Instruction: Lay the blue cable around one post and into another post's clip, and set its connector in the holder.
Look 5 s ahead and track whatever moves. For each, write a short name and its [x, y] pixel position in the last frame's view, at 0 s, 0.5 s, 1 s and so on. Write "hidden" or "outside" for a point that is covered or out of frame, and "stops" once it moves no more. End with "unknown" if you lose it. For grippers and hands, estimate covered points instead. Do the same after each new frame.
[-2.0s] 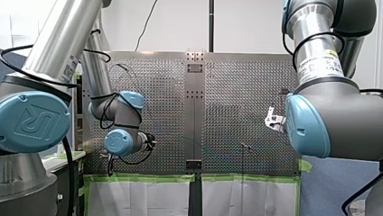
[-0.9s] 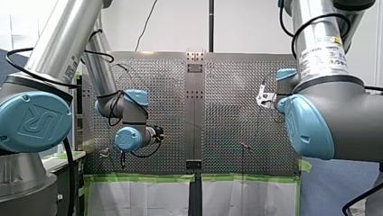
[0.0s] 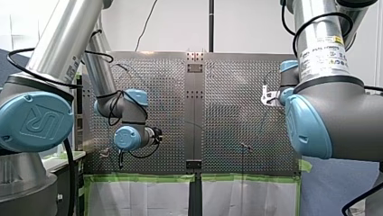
robot's right gripper: [281, 99] [281, 101] [282, 95] [283, 93] [285, 91] [291, 91] [290, 93] [289, 91] [287, 93] stops

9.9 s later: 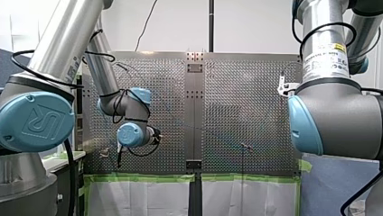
robot's left gripper: [157, 137] [157, 137] [157, 137] [157, 137] [157, 137] [157, 135] [160, 129] [160, 129] stops
robot's right gripper: [288, 91] [293, 91] [302, 97] [305, 91] [296, 86] [282, 98] [261, 104] [247, 109] [233, 116] [222, 123] [206, 123]

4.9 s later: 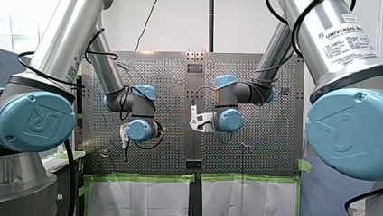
robot's left gripper: [157, 129] [152, 130] [146, 132] [137, 137] stops
robot's right gripper: [209, 123] [198, 124] [191, 128] [204, 127] [215, 121] stops

